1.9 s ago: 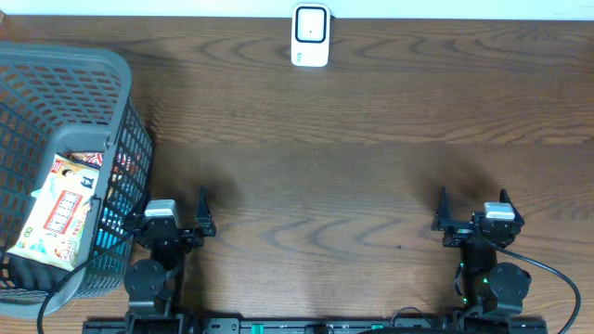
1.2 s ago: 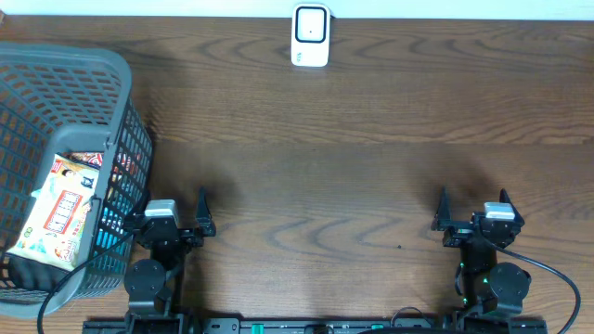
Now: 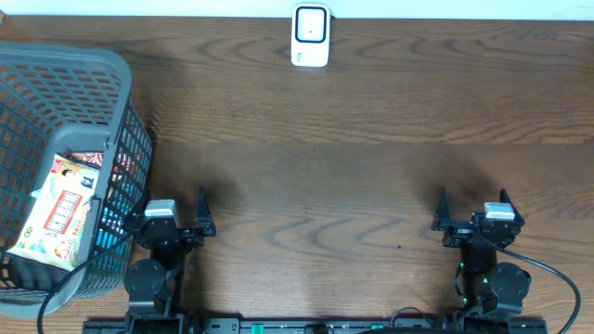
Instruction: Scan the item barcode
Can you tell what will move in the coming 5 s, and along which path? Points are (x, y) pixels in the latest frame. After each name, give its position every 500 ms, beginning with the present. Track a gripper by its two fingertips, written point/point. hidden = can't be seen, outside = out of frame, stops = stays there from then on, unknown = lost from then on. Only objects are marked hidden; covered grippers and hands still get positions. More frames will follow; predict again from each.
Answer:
robot's left gripper: (150, 189)/(201, 188) (150, 189)/(201, 188) (150, 189)/(201, 188) (150, 189)/(201, 188) (166, 183)/(215, 189) (135, 139)/(196, 145) (142, 128)/(198, 124) (20, 185)/(45, 127) (37, 229)/(32, 180) (62, 232)/(47, 189) (72, 231)/(58, 199)

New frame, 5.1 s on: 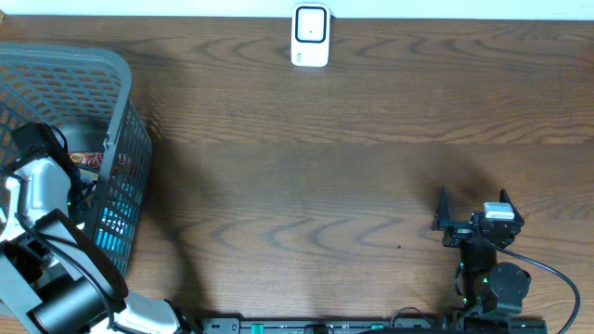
white and yellow snack bag: (57, 212) (27, 166) (124, 124) (227, 132) (278, 172) (310, 197) (312, 200) (315, 208) (319, 216) (323, 220) (327, 222)
robot's left gripper: (67, 221)/(61, 207) (8, 190)/(7, 188) (100, 112)/(100, 110) (292, 147)/(294, 147) (294, 183)/(317, 190) (312, 118)/(314, 119) (300, 162)/(301, 162) (292, 168)/(293, 167) (296, 164)/(297, 164) (298, 207)/(300, 207) (216, 101)/(268, 87)

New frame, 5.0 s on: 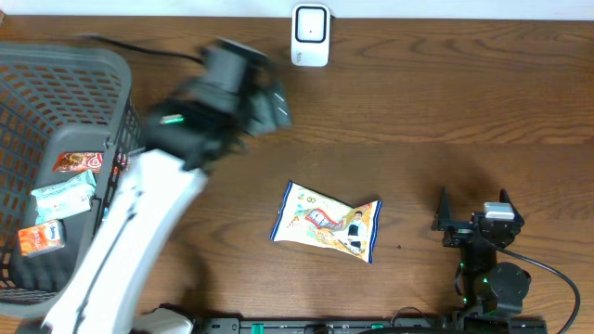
blue mouthwash bottle: (113, 221) (113, 221) (113, 221) (113, 221) hidden hidden (82, 193) (112, 156) (150, 110) (229, 128) (268, 152)
small orange packet: (41, 238) (41, 238) (41, 238) (41, 238) hidden hidden hidden hidden hidden (42, 223) (42, 223)
robot's left gripper: (216, 101)/(268, 87) (30, 196)/(23, 134) (67, 227)/(38, 194) (114, 245)/(89, 221) (111, 236)/(89, 210) (100, 233)/(87, 209) (87, 226)/(77, 198) (8, 145)/outside (156, 109)/(159, 88) (264, 136)/(285, 117) (285, 167)/(302, 146)

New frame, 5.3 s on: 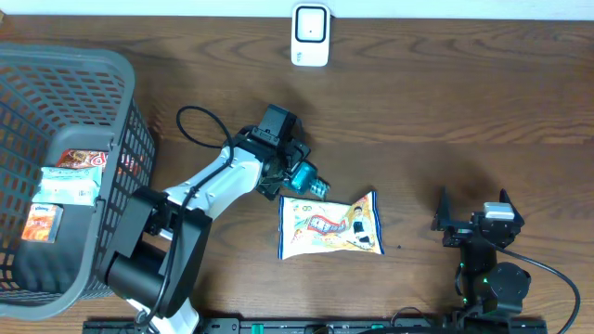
robot's left gripper: (279, 181)/(303, 152) (232, 90)/(271, 61) (23, 164)/(40, 105) (34, 231)/(37, 185) (54, 250)/(55, 216) (42, 247)/(43, 217) (43, 233)/(43, 230) (35, 226)/(35, 224) (21, 235)/(18, 200) (60, 246)/(50, 218) (59, 245)/(50, 221)

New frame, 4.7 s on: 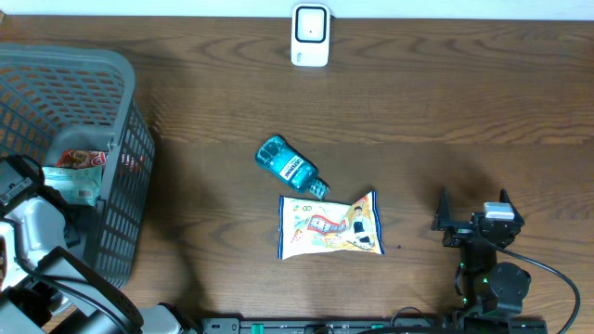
small orange packet: hidden hidden hidden hidden hidden (9, 119) (284, 95) (344, 157) stops
robot's left gripper: (55, 241)/(44, 213) (55, 240)/(49, 223) (46, 233)/(46, 231) (50, 253)/(43, 212) (48, 234)/(47, 230) (9, 117)/(9, 113) (290, 105)/(294, 104) (341, 163)/(356, 161) (309, 131)/(353, 131) (55, 111)/(103, 70) (22, 189)/(37, 142)

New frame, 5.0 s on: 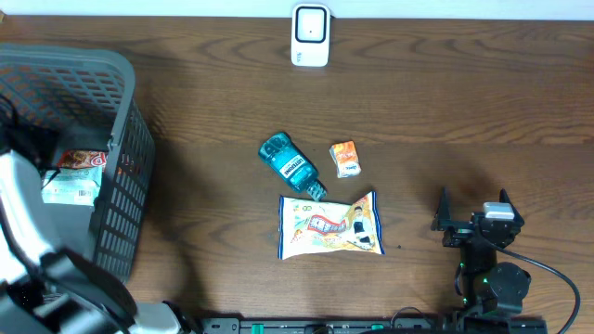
pale teal wipes pack: (67, 186) (67, 185) (68, 184) (112, 130) (199, 114) (349, 154) (383, 173) stops
robot's left gripper: (22, 189)/(37, 142) (58, 197)/(69, 161) (65, 185)/(66, 183) (15, 126)/(16, 122) (235, 92)/(238, 90) (375, 142)/(378, 142) (358, 167)/(400, 168) (206, 70)/(266, 51) outside/(29, 94) (42, 169)/(61, 124) (75, 181)/(95, 144)

